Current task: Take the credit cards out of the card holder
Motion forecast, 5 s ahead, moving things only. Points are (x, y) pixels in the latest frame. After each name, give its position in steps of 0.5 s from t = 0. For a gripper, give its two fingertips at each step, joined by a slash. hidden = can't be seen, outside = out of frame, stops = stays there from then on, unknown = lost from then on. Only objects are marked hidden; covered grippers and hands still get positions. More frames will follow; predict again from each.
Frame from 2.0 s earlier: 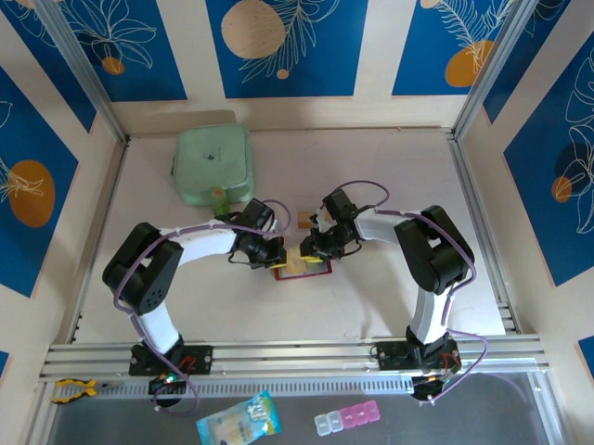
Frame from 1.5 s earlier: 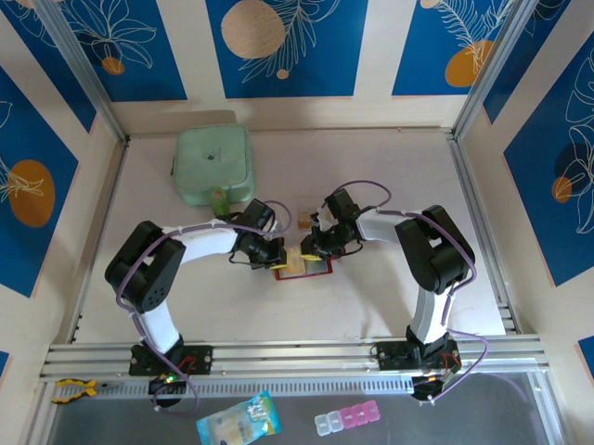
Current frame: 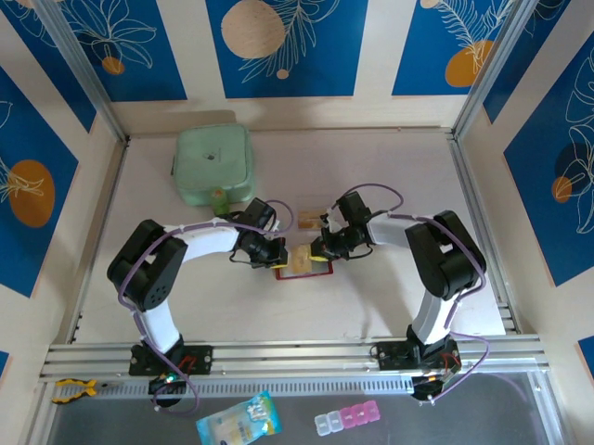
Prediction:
gold credit card: (301, 260) (304, 260) (307, 261) (311, 263) (316, 264) (318, 257) (319, 229) (318, 209) (316, 215) (315, 220) (314, 220)
robot's left gripper: (286, 261)/(287, 261) (283, 265)/(284, 265) (283, 265)/(284, 265) (284, 261)/(285, 260) (285, 260)/(286, 260) (282, 256)/(283, 256) (277, 250)/(278, 250) (274, 249)/(276, 249) (272, 250)/(273, 250) (271, 250)/(273, 250) (277, 247)/(278, 247)
robot's right gripper: (315, 249)/(316, 249) (324, 250)/(324, 250) (317, 248)/(319, 248) (324, 250)/(324, 250) (328, 253)/(328, 253) (326, 237)/(326, 237) (331, 216)/(331, 216) (330, 195)/(330, 195) (329, 203)/(329, 203) (328, 208)/(328, 204) (325, 197)/(327, 194)

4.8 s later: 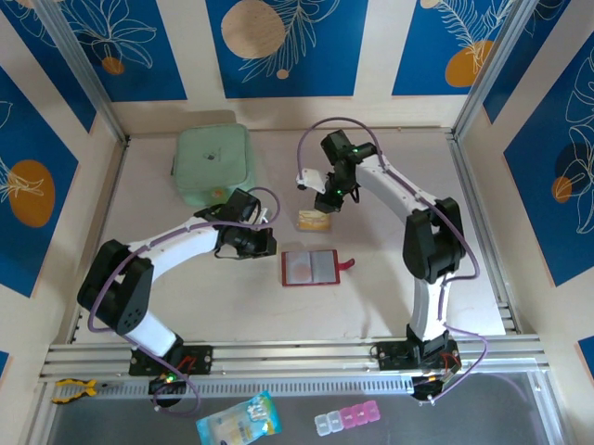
robot's left gripper: (274, 249)/(275, 248) (281, 247)/(282, 247) (287, 258)/(288, 258) (285, 267)/(285, 267) (284, 268)/(285, 268) (283, 270)/(284, 269) (282, 270)/(283, 270) (282, 268)/(282, 268) (289, 258)/(293, 257) (297, 261)/(302, 259) (293, 262)/(299, 259)
robot's right gripper: (327, 200)/(329, 196) (320, 213)/(323, 212) (315, 240)/(317, 241) (309, 246)/(315, 247) (303, 255)/(311, 256) (296, 256)/(304, 257) (302, 256)/(310, 258) (308, 257)/(315, 259) (313, 257)/(317, 259) (313, 255)/(317, 257) (316, 259)/(319, 260)

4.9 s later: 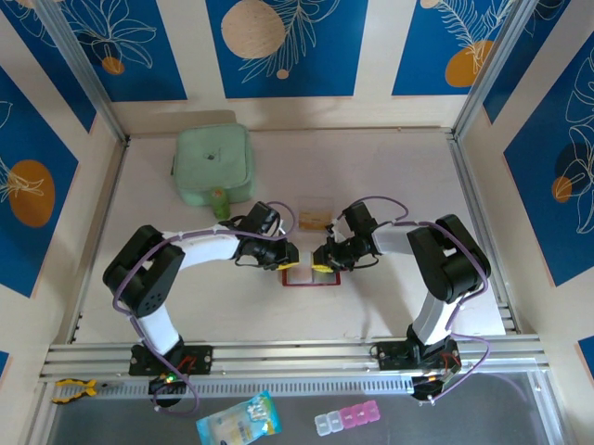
robot's left gripper: (293, 261)/(300, 259) (289, 263)/(292, 262) (287, 266)/(288, 266) (286, 266)/(286, 265) (286, 260)/(288, 259) (297, 257)/(303, 255) (301, 261)/(307, 258) (307, 256)/(312, 254) (323, 249)/(331, 246) (330, 259)/(338, 255) (322, 258)/(329, 255)
robot's right gripper: (316, 259)/(319, 260) (313, 253)/(316, 254) (303, 257)/(307, 257) (312, 259)/(316, 259) (316, 260)/(320, 261) (316, 260)/(320, 261) (316, 260)/(320, 261) (323, 244)/(328, 246) (338, 242)/(344, 244) (346, 240)/(353, 242) (340, 246)/(346, 248)

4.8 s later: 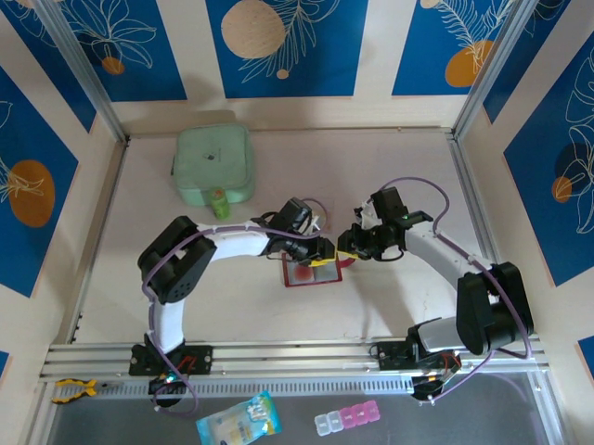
robot's left gripper: (329, 259)/(337, 256) (305, 259)/(312, 257) (292, 266)/(296, 265) (290, 267)/(293, 266) (290, 266)/(292, 265) (292, 266)/(294, 265) (293, 267)/(294, 267) (293, 267)/(293, 267) (292, 267)/(293, 267) (292, 267)/(293, 267) (295, 261)/(296, 261)
robot's right gripper: (345, 242)/(351, 244) (332, 254)/(338, 256) (319, 253)/(325, 254) (315, 252)/(321, 254) (313, 257)/(319, 258) (313, 257)/(319, 258) (313, 257)/(318, 258) (310, 259)/(316, 259) (310, 258)/(315, 259) (312, 258)/(318, 258) (314, 250)/(320, 250)

